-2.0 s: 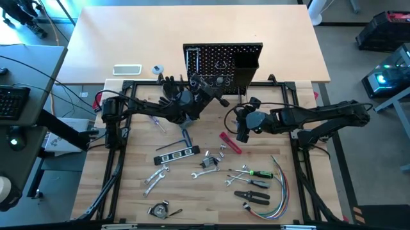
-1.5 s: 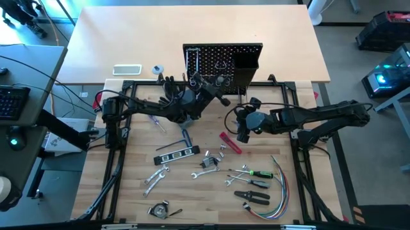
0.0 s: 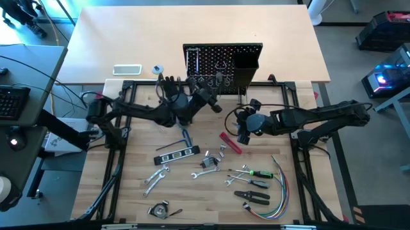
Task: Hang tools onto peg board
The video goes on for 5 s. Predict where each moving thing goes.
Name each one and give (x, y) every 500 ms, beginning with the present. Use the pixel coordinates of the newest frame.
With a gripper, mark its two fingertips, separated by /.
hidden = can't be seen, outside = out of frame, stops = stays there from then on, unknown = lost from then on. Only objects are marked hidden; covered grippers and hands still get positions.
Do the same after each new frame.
green and black screwdriver: (254, 173) (254, 173) (254, 173) (254, 173) (254, 173) (254, 173) (254, 173) (254, 171) (246, 166) (228, 159) (211, 151)
robot's left gripper: (214, 79)/(221, 85) (205, 107)/(209, 115) (196, 131)/(198, 139) (187, 134)/(188, 142) (187, 142)/(187, 150) (188, 142)/(188, 150) (189, 143)/(189, 151) (189, 142)/(189, 150) (195, 142)/(195, 150) (204, 136)/(202, 143) (204, 133)/(202, 138)
robot's right gripper: (232, 122)/(235, 114) (235, 131)/(237, 123) (225, 150)/(226, 142) (221, 149)/(223, 141) (232, 163)/(233, 155) (257, 177)/(259, 169) (265, 180)/(266, 172) (265, 178)/(266, 173) (260, 170)/(261, 165) (242, 155)/(242, 150) (225, 142)/(223, 137)

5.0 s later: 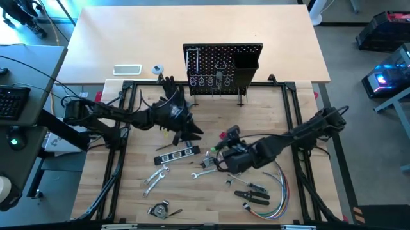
green and black screwdriver: (211, 151) (201, 149) (196, 149) (196, 149) (196, 148) (198, 146) (200, 132) (198, 107) (196, 88) (205, 81) (208, 77)
robot's left gripper: (204, 133)/(202, 138) (204, 135)/(203, 139) (204, 136)/(202, 139) (207, 140)/(206, 142) (207, 140)/(206, 141) (207, 140)/(205, 143) (206, 134)/(204, 137) (199, 93)/(200, 98) (205, 79)/(207, 85) (207, 69)/(210, 75) (211, 68)/(214, 73)
robot's right gripper: (225, 142)/(223, 137) (211, 136)/(209, 133) (205, 133)/(203, 130) (203, 133)/(200, 131) (205, 129)/(203, 127) (213, 122)/(210, 118) (222, 129)/(222, 123) (234, 132)/(235, 125) (235, 136)/(237, 129) stops

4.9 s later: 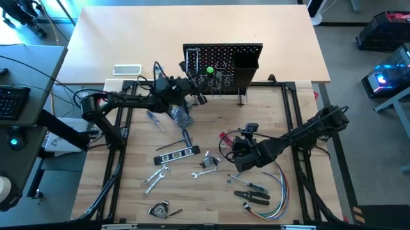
robot's left gripper: (211, 69)/(214, 74) (211, 67)/(214, 72) (213, 68)/(216, 73) (211, 66)/(215, 72) (213, 70)/(217, 76) (209, 72)/(212, 79) (201, 81)/(204, 88) (201, 95)/(203, 103) (207, 126)/(206, 135) (219, 155)/(217, 163) (224, 164)/(221, 171)
robot's right gripper: (236, 136)/(238, 129) (236, 137)/(238, 130) (235, 137)/(237, 130) (235, 137)/(237, 130) (237, 138)/(239, 132) (242, 146)/(243, 139) (246, 160)/(246, 152) (252, 174)/(252, 166) (257, 190)/(258, 183) (264, 198)/(266, 191) (259, 189)/(261, 182)

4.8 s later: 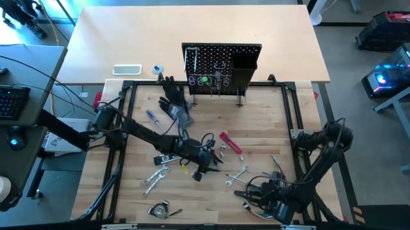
gray and black screwdriver: (249, 184) (246, 182) (242, 181) (240, 182) (239, 182) (236, 182) (233, 180) (230, 179) (228, 177) (225, 176) (224, 174)
black pliers: (252, 196) (248, 195) (244, 193) (242, 192) stops
robot's left gripper: (223, 163)/(220, 170) (224, 162)/(221, 169) (224, 161)/(221, 169) (224, 161)/(221, 169) (224, 162)/(221, 169) (222, 170)/(219, 177) (225, 175)/(222, 181) (226, 170)/(223, 177) stops
robot's right gripper: (261, 195)/(263, 187) (257, 189)/(259, 182) (253, 188)/(256, 180) (251, 184)/(252, 179) (253, 182)/(253, 182) (248, 183)/(248, 181) (244, 180)/(245, 176) (240, 180)/(241, 176) (236, 180)/(237, 173) (235, 178)/(236, 174) (237, 176)/(237, 171)

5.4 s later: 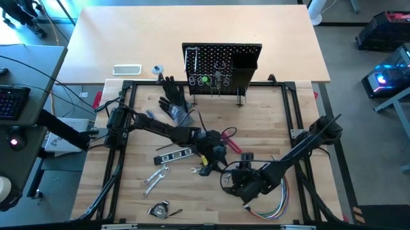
gray and black screwdriver: (223, 172) (217, 173) (214, 170) (214, 166) (214, 164) (216, 161) (208, 133) (197, 99) (192, 83) (179, 69) (169, 72)
robot's left gripper: (227, 166)/(224, 172) (226, 172)/(223, 177) (227, 171)/(223, 177) (227, 169)/(225, 173) (228, 169)/(226, 172) (230, 163)/(227, 167) (229, 131)/(228, 136) (207, 85)/(209, 90) (204, 68)/(207, 75) (188, 53)/(191, 59) (168, 54)/(171, 60)
robot's right gripper: (235, 173)/(236, 168) (230, 171)/(230, 166) (224, 165)/(223, 160) (224, 164)/(223, 160) (228, 165)/(228, 154) (244, 167)/(245, 155) (249, 164)/(251, 153) (252, 164)/(254, 153) (254, 166)/(257, 154) stops

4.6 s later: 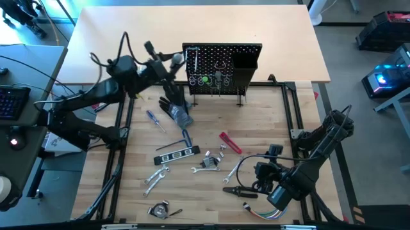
gray and black screwdriver: (176, 66) (167, 73) (167, 76) (173, 77) (179, 79) (182, 76) (183, 72) (183, 68) (188, 70) (189, 72) (194, 75)
robot's left gripper: (182, 52)/(186, 58) (168, 57)/(172, 62) (180, 67)/(183, 71) (190, 66)/(193, 71) (191, 67)/(194, 71) (186, 68)/(189, 72) (185, 59)/(188, 62) (188, 56)/(191, 59) (190, 57)/(193, 60) (192, 58)/(196, 62) (200, 63)/(204, 67)

